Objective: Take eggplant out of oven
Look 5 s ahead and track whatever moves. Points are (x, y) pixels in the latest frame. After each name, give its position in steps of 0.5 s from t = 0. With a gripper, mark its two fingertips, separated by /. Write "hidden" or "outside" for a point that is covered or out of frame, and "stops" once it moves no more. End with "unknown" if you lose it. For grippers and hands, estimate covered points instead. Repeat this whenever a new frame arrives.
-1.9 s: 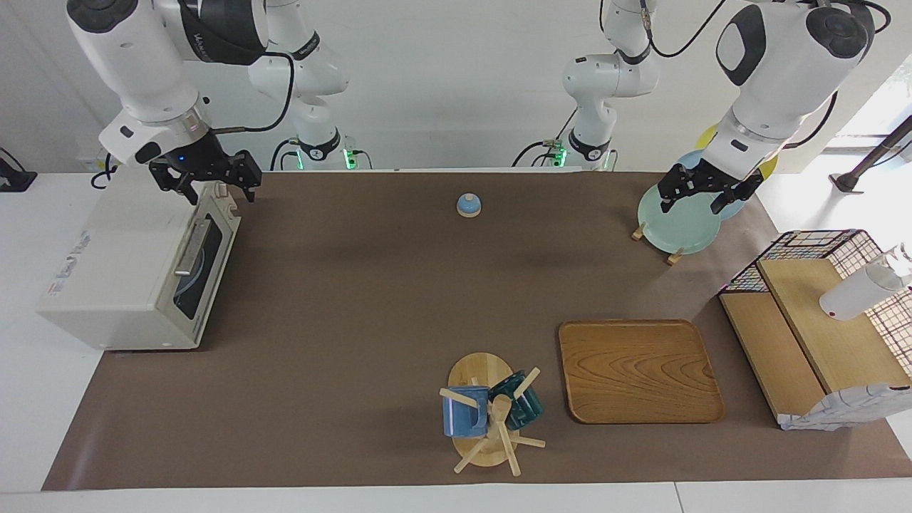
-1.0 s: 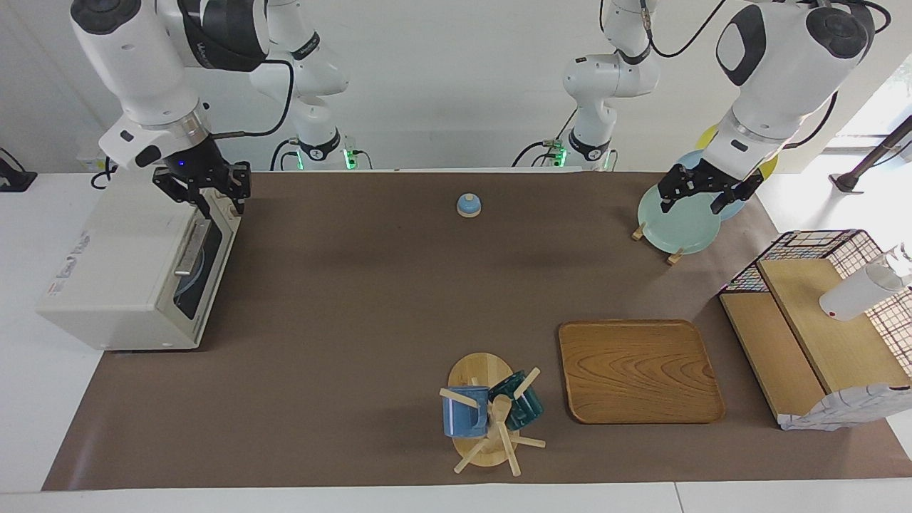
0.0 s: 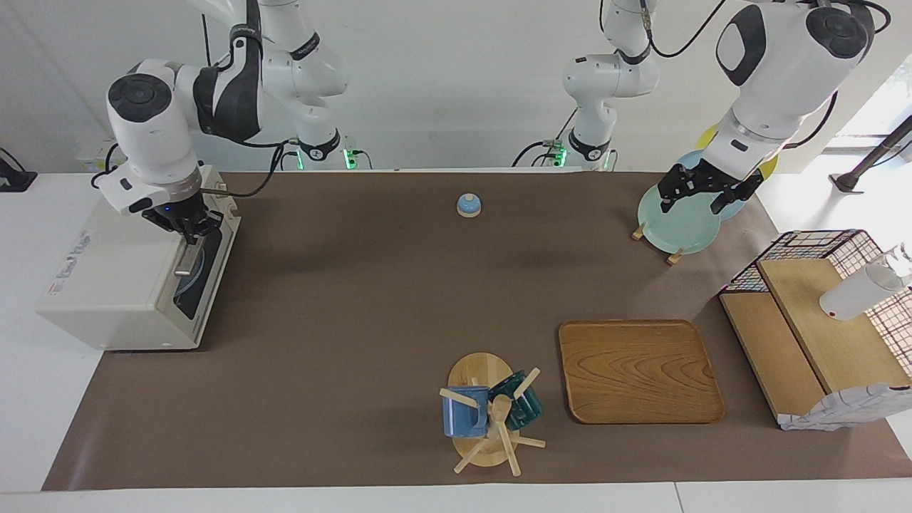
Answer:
toaster oven door: (202, 266) (216, 271) (230, 276) (243, 283) (249, 288) stops
light blue plate: (191, 271) (191, 271) (191, 271) (192, 270) (194, 269) (201, 271) (201, 272) (201, 272) (199, 274) (227, 279) (367, 262)
dark purple eggplant: hidden hidden (185, 265) (190, 267) (196, 270) (201, 274) (201, 275) (199, 275) (196, 276) (228, 278) (357, 263)
robot's right gripper: (191, 241)/(191, 241) (198, 248)/(198, 248) (245, 269)/(246, 269) (278, 293)/(278, 293) (287, 302)/(287, 302) (286, 291)/(299, 291) (234, 273)/(249, 274) (231, 276)/(246, 277) (233, 280)/(245, 281) (249, 276)/(251, 276) (403, 257)/(404, 257)

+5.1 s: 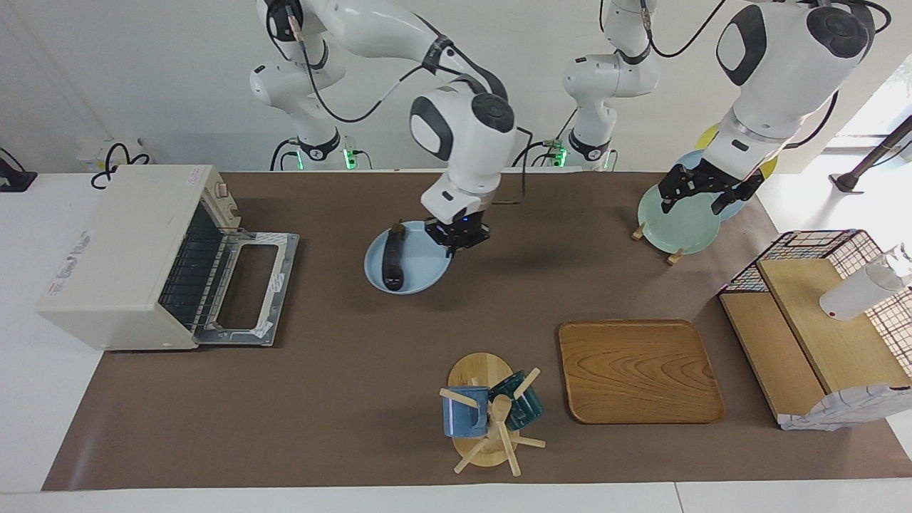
toaster oven door: (249, 288) (249, 288) (249, 288) (249, 288) (249, 288) (249, 288) (249, 288) (235, 277) (215, 269) (204, 266) (202, 266)
light blue plate: (406, 258) (464, 271) (473, 285) stops
dark purple eggplant: (393, 259) (447, 270) (471, 283) (470, 284) (473, 285) (473, 285) (471, 285) (470, 285) (474, 290) (535, 304) (616, 335)
robot's left gripper: (668, 209)/(715, 209) (685, 211)/(731, 209) (687, 213)/(733, 211) (685, 216)/(731, 215) (589, 238)/(634, 239) (479, 262)/(519, 268) (451, 268)/(485, 280) (453, 273)/(485, 285) (463, 281)/(474, 285) (514, 286)/(527, 289) (620, 319)/(632, 319)
robot's right gripper: (447, 256)/(448, 256) (506, 272)/(507, 272) (510, 286)/(519, 287) (422, 289)/(424, 290) (322, 297)/(322, 297) (299, 291)/(299, 291) (287, 292)/(287, 293) (269, 277)/(269, 277) (222, 255)/(222, 255) (208, 251)/(209, 252) (201, 245)/(205, 245)

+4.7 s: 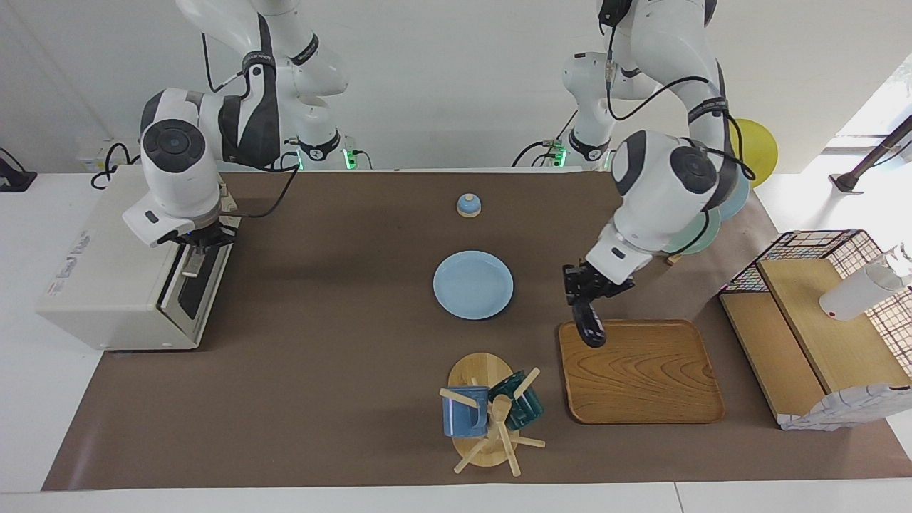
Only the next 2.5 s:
dark purple eggplant: (586, 316) (644, 352) (642, 362) stops
robot's left gripper: (572, 302)/(585, 303) (635, 341)/(647, 340) (625, 357)/(637, 356) (620, 356)/(645, 355) (655, 317)/(695, 315) (678, 231)/(723, 229)
robot's right gripper: (200, 249)/(201, 249) (208, 238)/(213, 239) (214, 224)/(224, 225) (212, 211)/(249, 212) (212, 206)/(262, 206) (205, 204)/(255, 205)

